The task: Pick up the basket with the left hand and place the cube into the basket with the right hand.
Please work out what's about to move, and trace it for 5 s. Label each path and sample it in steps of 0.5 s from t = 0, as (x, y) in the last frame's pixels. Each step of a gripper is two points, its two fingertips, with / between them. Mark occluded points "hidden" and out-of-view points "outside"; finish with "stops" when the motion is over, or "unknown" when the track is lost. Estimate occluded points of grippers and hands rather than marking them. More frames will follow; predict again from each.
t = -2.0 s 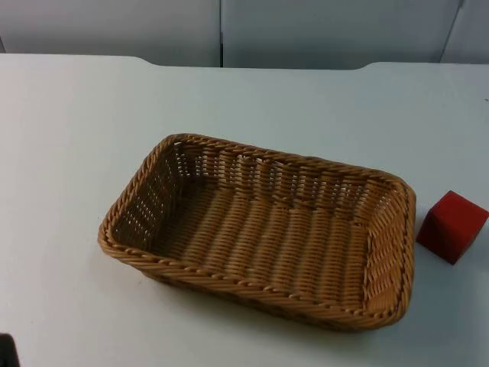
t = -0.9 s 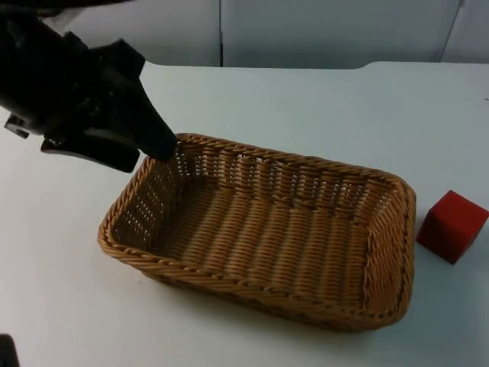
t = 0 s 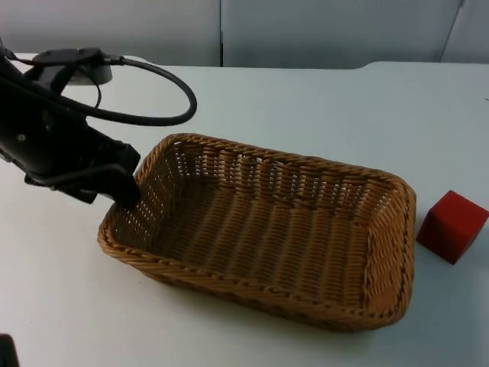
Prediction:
brown wicker basket: (263, 233) (258, 242) (233, 176) (208, 111) (159, 103) (175, 88) (189, 102) (191, 131) (188, 140) stops
left gripper: (134, 203)/(92, 200) (131, 218)/(112, 216) (105, 160)/(85, 158) (79, 101)/(59, 100) (30, 107)/(9, 107) (39, 101)/(19, 101) (50, 115)/(29, 117) (50, 138)/(29, 141) (48, 145)/(26, 147) stops

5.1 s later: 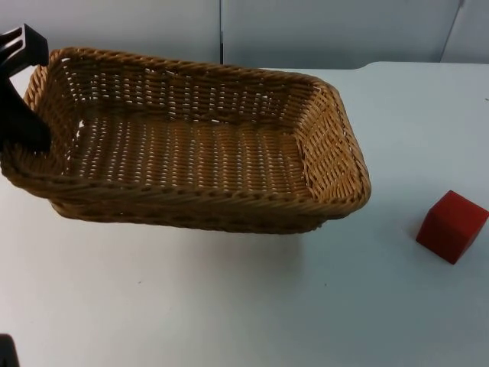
red cube: (452, 227) (452, 227) (452, 227) (452, 227) (452, 227) (452, 227) (446, 181) (401, 15) (260, 85) (241, 159) (250, 158)
right gripper: outside outside (484, 232)/(487, 200) outside (454, 232)/(469, 203) (438, 253)/(459, 219) (448, 217)/(450, 174) (396, 55)/(404, 18) (261, 124)/(273, 86) (240, 174)/(254, 140) outside

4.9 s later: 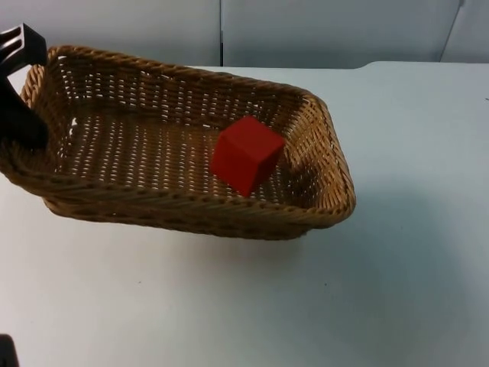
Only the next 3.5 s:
brown wicker basket: (179, 144) (198, 155) (218, 165) (237, 176) (236, 197) stops
red cube: (247, 156) (264, 164) (281, 172) (299, 180) (294, 205) (288, 206) stops
left gripper: (44, 143)/(22, 145) (66, 155)/(44, 158) (88, 167)/(66, 171) (110, 180)/(88, 184) (118, 163)/(74, 176) (92, 150)/(50, 155) outside outside

